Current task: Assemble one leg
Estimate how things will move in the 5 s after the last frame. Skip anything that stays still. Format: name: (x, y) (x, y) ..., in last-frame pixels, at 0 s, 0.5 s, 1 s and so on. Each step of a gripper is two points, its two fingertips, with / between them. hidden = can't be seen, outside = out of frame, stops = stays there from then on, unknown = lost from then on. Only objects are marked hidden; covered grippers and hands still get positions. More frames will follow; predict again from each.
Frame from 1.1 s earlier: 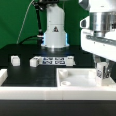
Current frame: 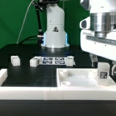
gripper: (98, 67)/(111, 73) (94, 69)/(115, 72) (92, 70)/(114, 71) (98, 70)/(108, 70) (98, 70)/(108, 71) (98, 70)/(106, 72) (101, 70)/(104, 72) (103, 69)/(103, 72) (101, 68)/(107, 74) (97, 68)/(113, 74) (94, 70)/(115, 72)

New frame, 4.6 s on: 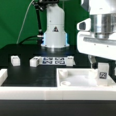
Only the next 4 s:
gripper: (96, 69)/(114, 73) (93, 70)/(115, 72) (96, 71)/(110, 71) (98, 71)/(108, 71) (98, 70)/(107, 72) (100, 70)/(105, 72) (103, 70)/(104, 72) (102, 68)/(106, 74) (97, 68)/(111, 74)

